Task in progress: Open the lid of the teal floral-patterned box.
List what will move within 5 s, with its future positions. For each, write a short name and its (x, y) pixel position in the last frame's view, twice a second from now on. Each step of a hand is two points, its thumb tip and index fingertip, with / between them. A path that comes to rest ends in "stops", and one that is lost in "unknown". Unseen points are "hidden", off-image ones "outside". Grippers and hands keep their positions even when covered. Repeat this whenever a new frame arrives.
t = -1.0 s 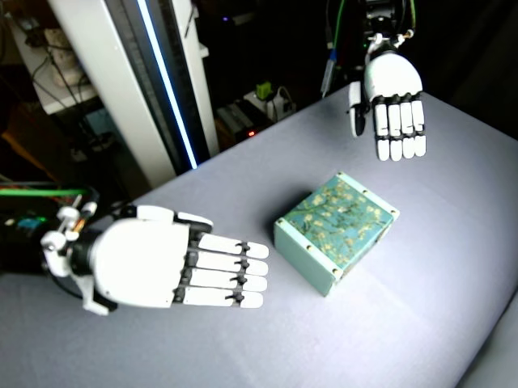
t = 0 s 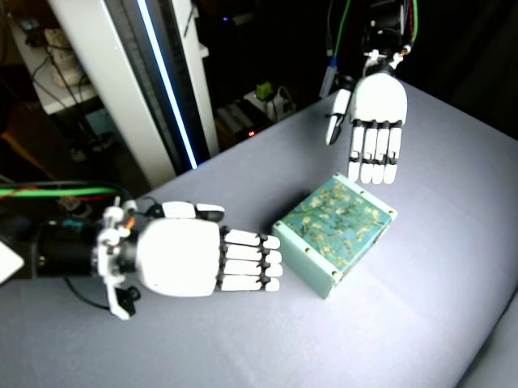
teal floral-patterned box: (333, 233) (333, 235) (336, 233) (339, 231) (342, 233) (346, 233) (348, 232) (350, 231) (352, 231) (353, 234) (354, 236)
left robot hand: (223, 214)/(279, 242) (226, 213)/(286, 247) (229, 211)/(289, 242) (233, 209)/(291, 238) (238, 209)/(294, 241) (243, 209)/(298, 240) (250, 205)/(309, 244) (258, 202)/(321, 248) (267, 204)/(333, 256) (280, 214)/(345, 268) (289, 220)/(354, 277)
right robot hand: (329, 144)/(353, 180) (332, 146)/(356, 183) (335, 147)/(358, 183) (338, 148)/(363, 185) (337, 149)/(364, 187) (344, 150)/(373, 186) (348, 151)/(387, 184) (351, 153)/(400, 182) (356, 157)/(413, 183) (363, 165)/(424, 192) (371, 169)/(437, 194)

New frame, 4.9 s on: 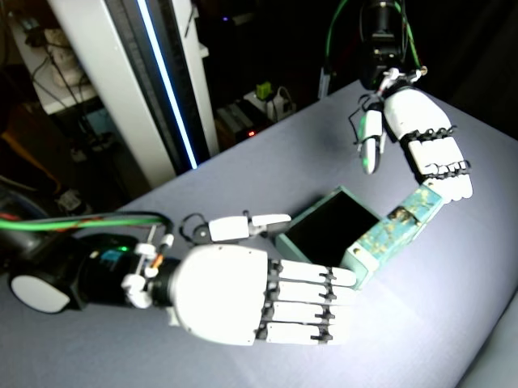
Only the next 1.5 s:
left robot hand: (290, 221)/(355, 278) (284, 214)/(352, 272) (277, 207)/(349, 265) (274, 203)/(347, 261)
right robot hand: (369, 172)/(434, 198) (378, 157)/(447, 176) (386, 142)/(461, 154) (392, 133)/(469, 141)

